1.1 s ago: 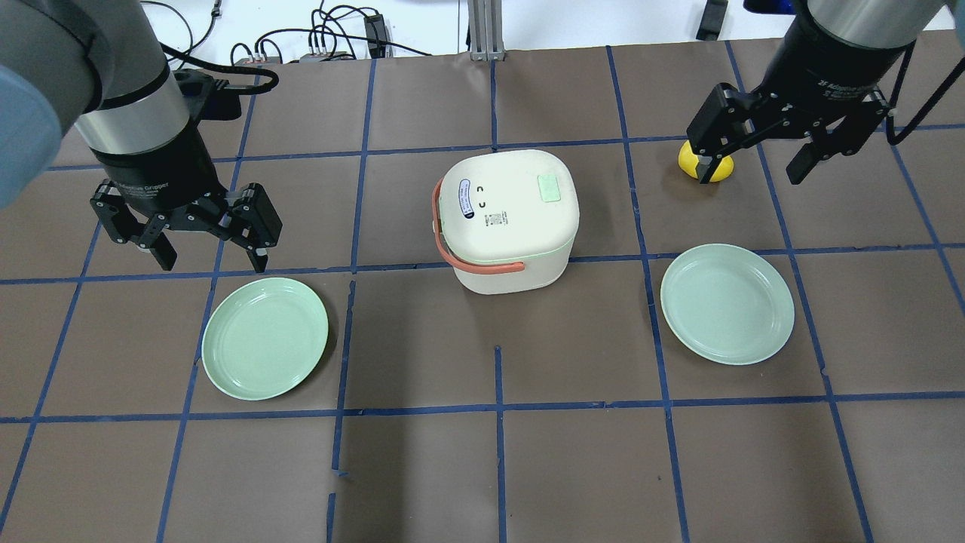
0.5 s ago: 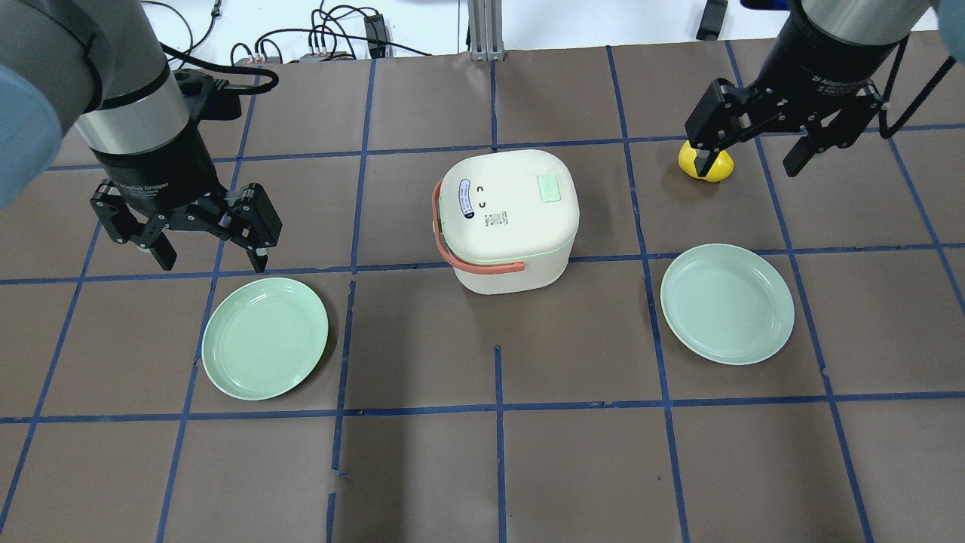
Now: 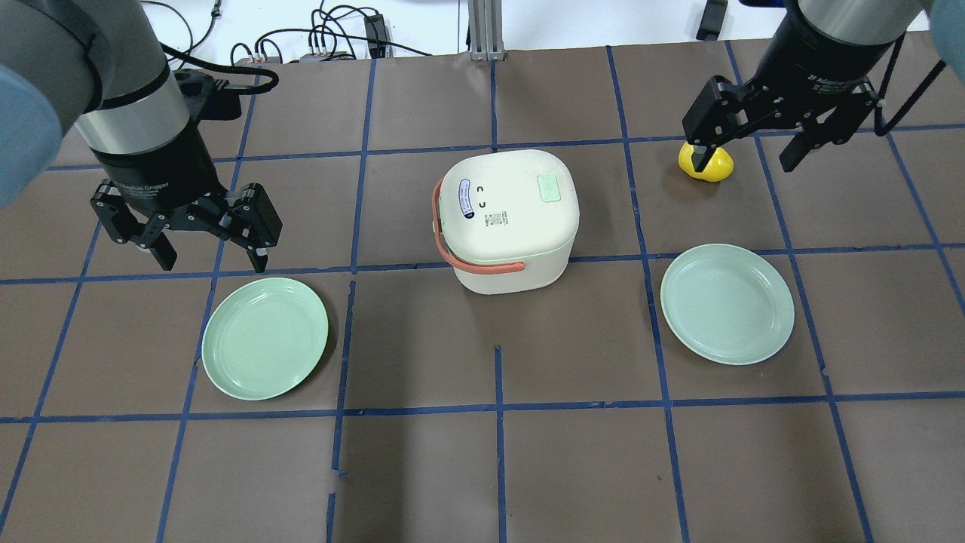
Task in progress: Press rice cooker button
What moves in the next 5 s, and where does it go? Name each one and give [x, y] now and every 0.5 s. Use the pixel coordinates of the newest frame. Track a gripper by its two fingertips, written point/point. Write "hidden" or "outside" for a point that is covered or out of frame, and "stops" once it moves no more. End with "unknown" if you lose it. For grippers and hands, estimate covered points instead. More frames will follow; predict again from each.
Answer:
white rice cooker lid: [508, 202] [508, 202] [508, 202] [508, 202] [508, 202] [508, 202] [508, 202] [480, 188] [450, 172] [443, 169] [443, 169]
robot's left gripper: [177, 263]/[261, 265] [177, 263]/[261, 265] [177, 263]/[261, 265] [177, 263]/[261, 265] [178, 264]/[262, 265] [179, 240]/[263, 243] [192, 188]/[271, 189] [212, 188]/[289, 187] [220, 185]/[296, 184] [236, 186]/[310, 182] [239, 186]/[313, 182]
robot's right gripper: [699, 165]/[781, 165] [621, 157]/[697, 153] [589, 170]/[616, 169] [566, 169]/[573, 169] [552, 176]/[559, 176] [551, 181]/[558, 181] [550, 185]/[557, 185] [556, 154]/[572, 153] [582, 100]/[649, 93] [643, 121]/[725, 112] [677, 178]/[762, 172]

